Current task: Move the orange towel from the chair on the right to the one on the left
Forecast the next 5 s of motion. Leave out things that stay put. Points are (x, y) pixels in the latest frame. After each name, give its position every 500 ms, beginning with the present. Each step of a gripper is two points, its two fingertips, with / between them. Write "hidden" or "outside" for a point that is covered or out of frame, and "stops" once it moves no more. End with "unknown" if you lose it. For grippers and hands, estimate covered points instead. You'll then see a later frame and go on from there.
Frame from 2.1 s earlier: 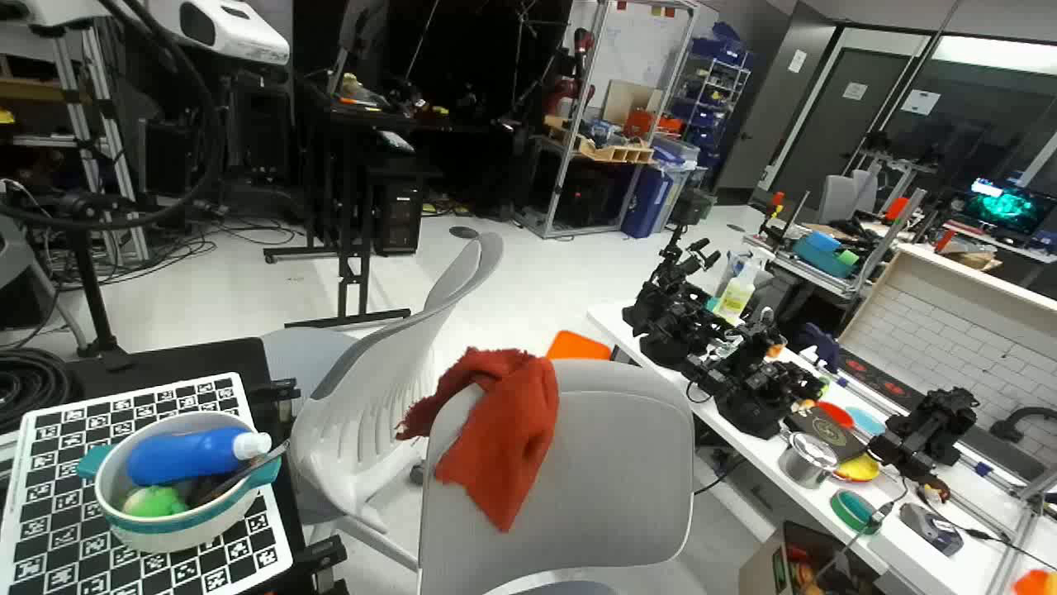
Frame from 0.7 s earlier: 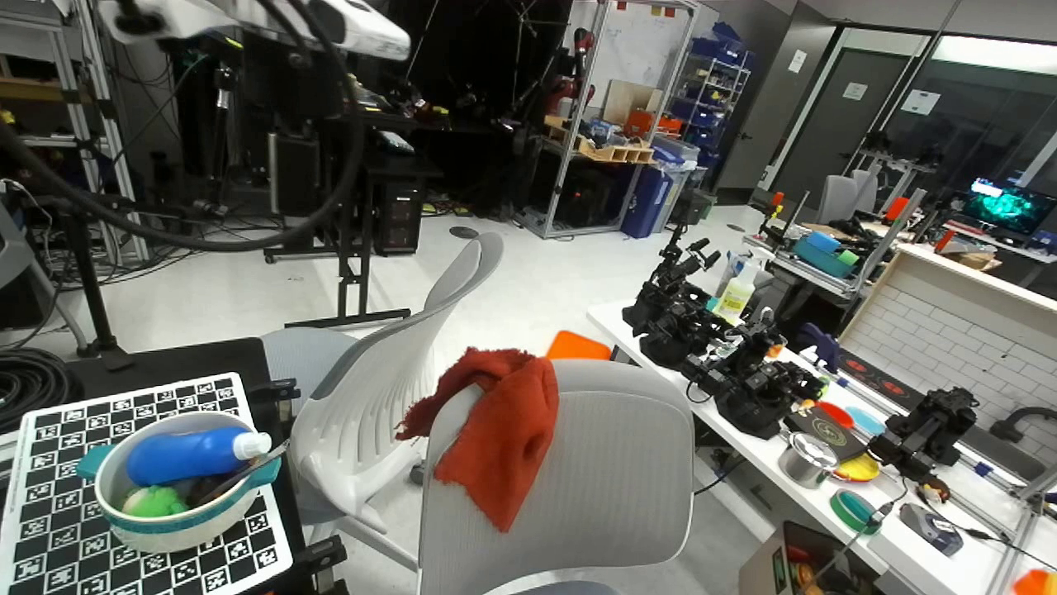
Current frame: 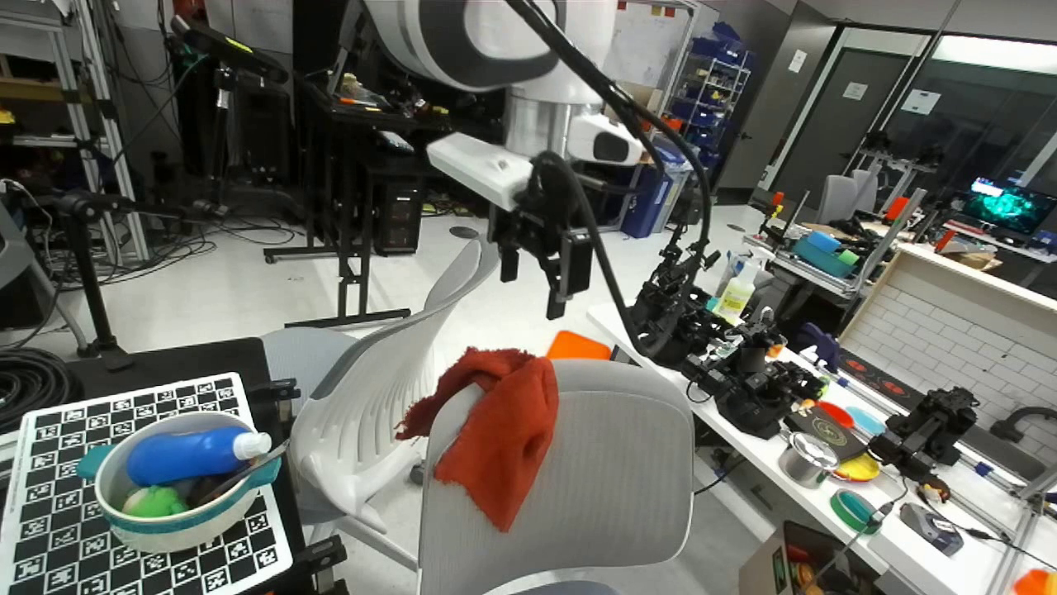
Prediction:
orange towel: (494, 425) (494, 425) (494, 425) (494, 425) (494, 427) (505, 422) (523, 413) (573, 316) (553, 195) (534, 135) (516, 161)
gripper: (554, 317)/(511, 284) (571, 360)/(532, 326) (537, 328)/(513, 300) (526, 368)/(507, 342) (510, 400)/(497, 377) (525, 414)/(521, 407) (548, 392)/(547, 390) (602, 278)/(600, 277) (574, 148)/(572, 147) (551, 49)/(549, 49) (548, 119)/(547, 118)

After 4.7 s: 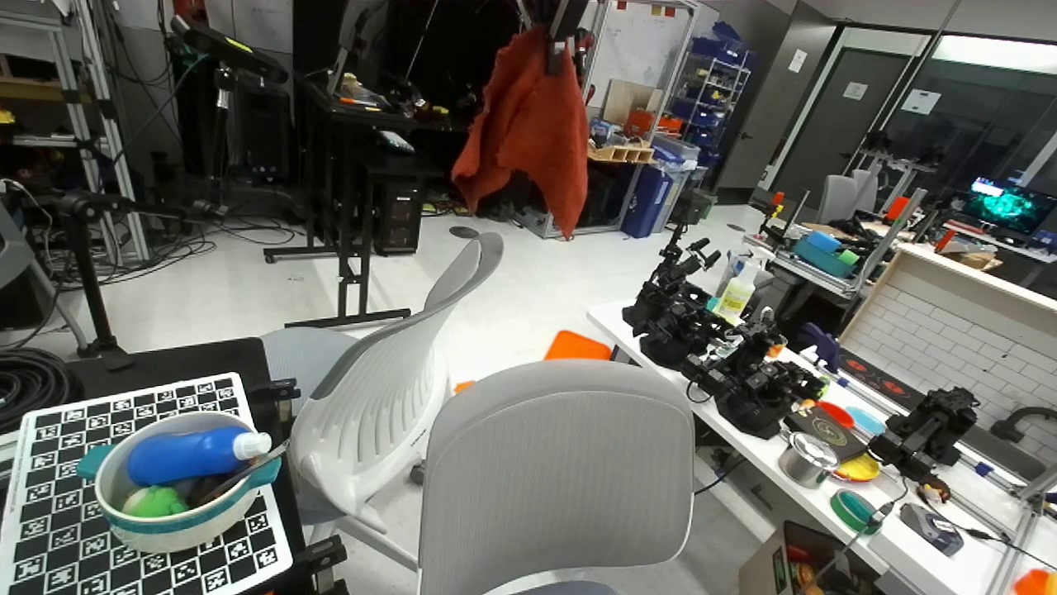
orange towel: (532, 127) (502, 190) (480, 228) (473, 245) (466, 252) (463, 254) (462, 255) (462, 255) (462, 255) (461, 259) (461, 278)
gripper: (554, 73)/(552, 73) (531, 152)/(530, 152) (508, 200)/(507, 199) (509, 222)/(501, 220) (521, 219)/(493, 216) (544, 175)/(508, 176) (528, 151)/(493, 154) (512, 169)/(479, 170) (497, 184)/(467, 184) (487, 215)/(458, 214) (503, 257)/(481, 252)

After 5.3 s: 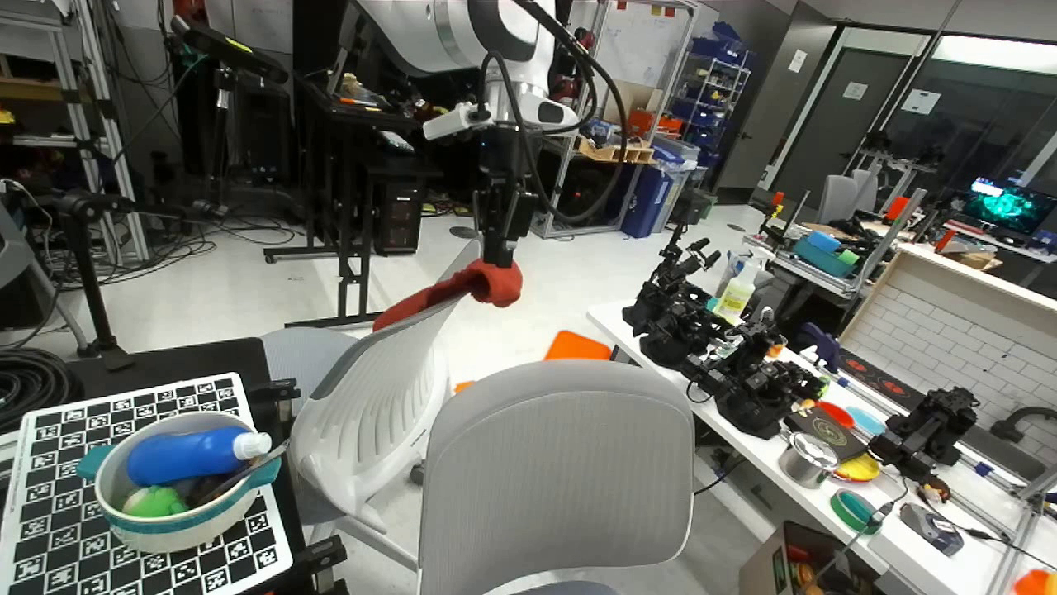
gripper: (505, 267)/(492, 263) (516, 276)/(515, 276) (506, 255)/(506, 255) (474, 259)/(462, 255) (475, 256)/(449, 243) (476, 278)/(449, 258) (474, 287)/(448, 264) (481, 298)/(457, 271) (495, 296)/(471, 268) (488, 303)/(464, 274) (481, 301)/(468, 285)

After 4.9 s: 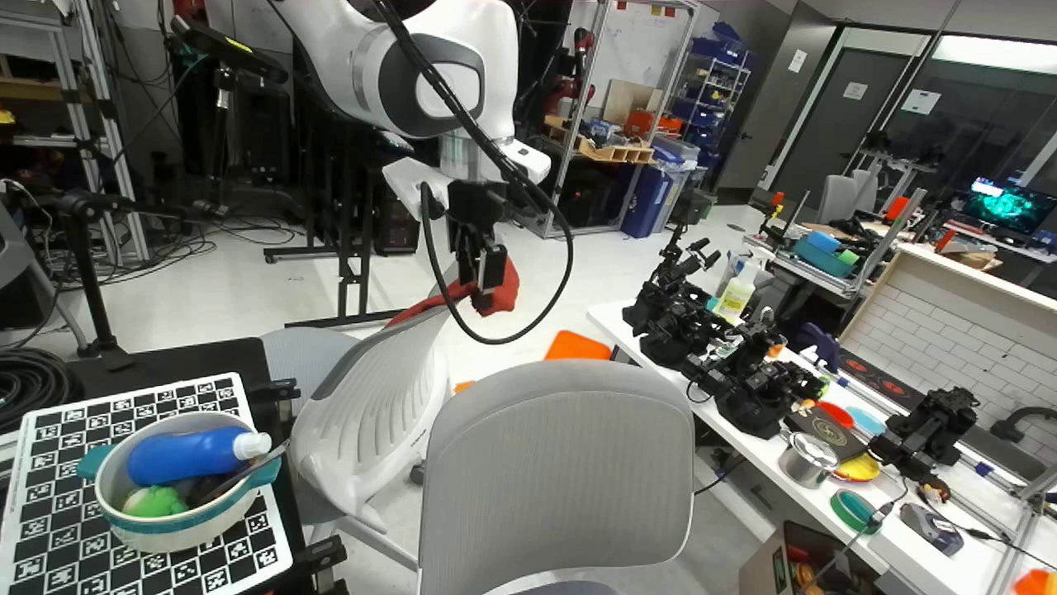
orange towel: (469, 293) (471, 294) (472, 294) (514, 249) (624, 235) (615, 266) (605, 290) (595, 313) (574, 337) (522, 362) (532, 372)
gripper: (484, 305)/(467, 285) (479, 291)/(475, 286) (488, 281)/(485, 278) (550, 213)/(547, 210) (652, 189)/(648, 186) (656, 202)/(653, 199) (629, 235)/(626, 232) (626, 246)/(624, 243) (610, 291)/(608, 288) (531, 340)/(531, 336) (530, 363)/(531, 358)

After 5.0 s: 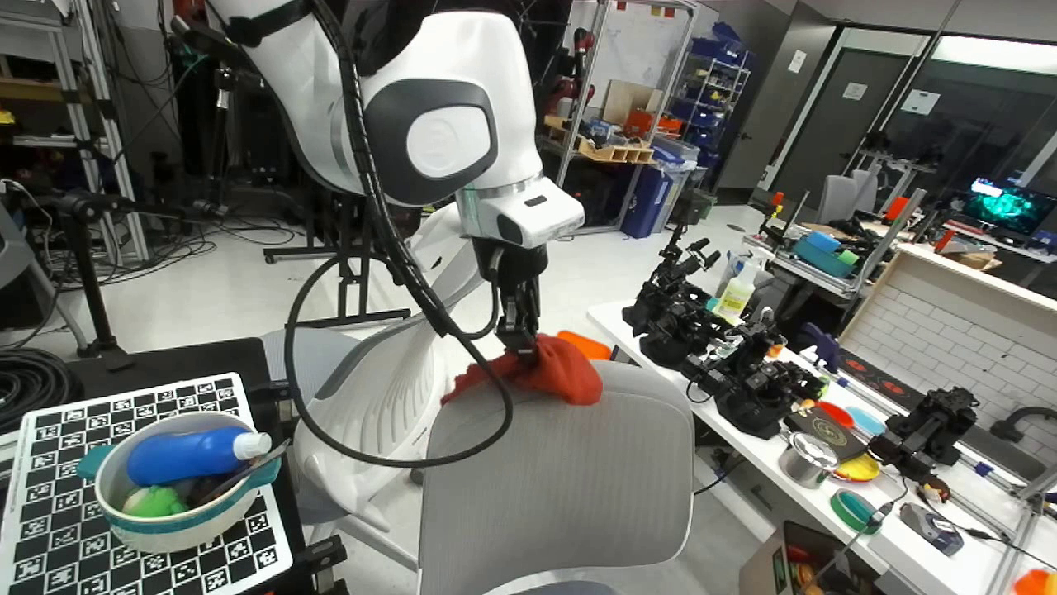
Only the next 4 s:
orange towel: (532, 372) (557, 381) (555, 392) (580, 368) (596, 351) (601, 348) (604, 378) (602, 396) (601, 398)
gripper: (530, 363)/(531, 358) (587, 370)/(588, 365) (597, 394)/(598, 389) (607, 345)/(606, 341) (604, 314)/(603, 310) (607, 313)/(607, 309) (601, 334)/(600, 325) (600, 343)/(595, 314) (578, 322)/(567, 289)

